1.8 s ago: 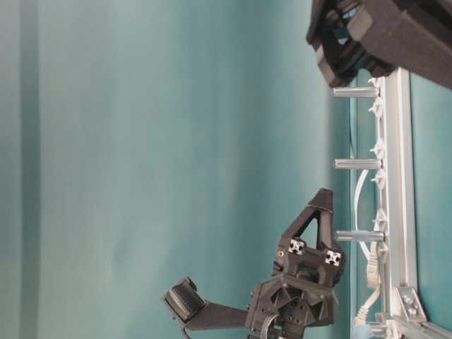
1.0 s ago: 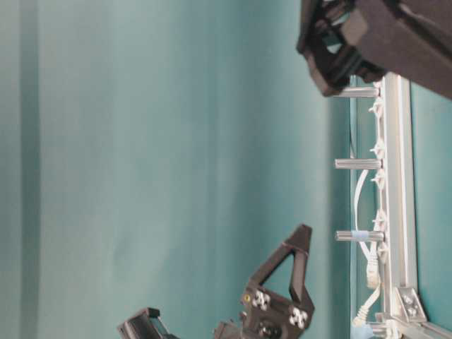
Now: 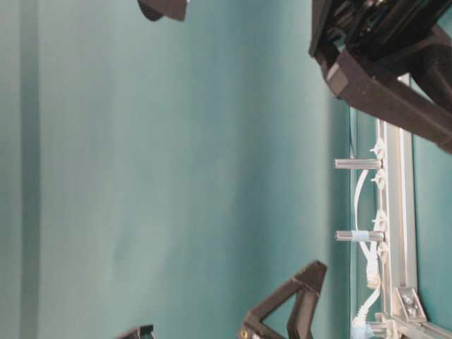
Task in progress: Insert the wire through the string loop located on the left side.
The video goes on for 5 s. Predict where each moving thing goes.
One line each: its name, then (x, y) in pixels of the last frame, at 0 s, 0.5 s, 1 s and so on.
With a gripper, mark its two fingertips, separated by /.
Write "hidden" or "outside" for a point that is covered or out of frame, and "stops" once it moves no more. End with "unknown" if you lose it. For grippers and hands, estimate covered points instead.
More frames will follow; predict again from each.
robot's left gripper: (308, 279)/(321, 273) (319, 318)/(333, 319) (324, 327)/(340, 330) (324, 328)/(340, 331) (322, 334)/(338, 338) outside outside outside outside outside outside

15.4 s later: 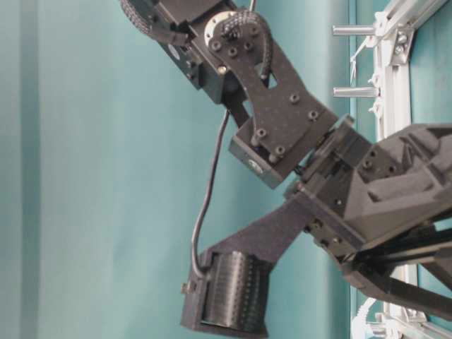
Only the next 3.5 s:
robot's right gripper: outside outside outside outside outside outside outside/(318, 320) (362, 337)/(322, 311)

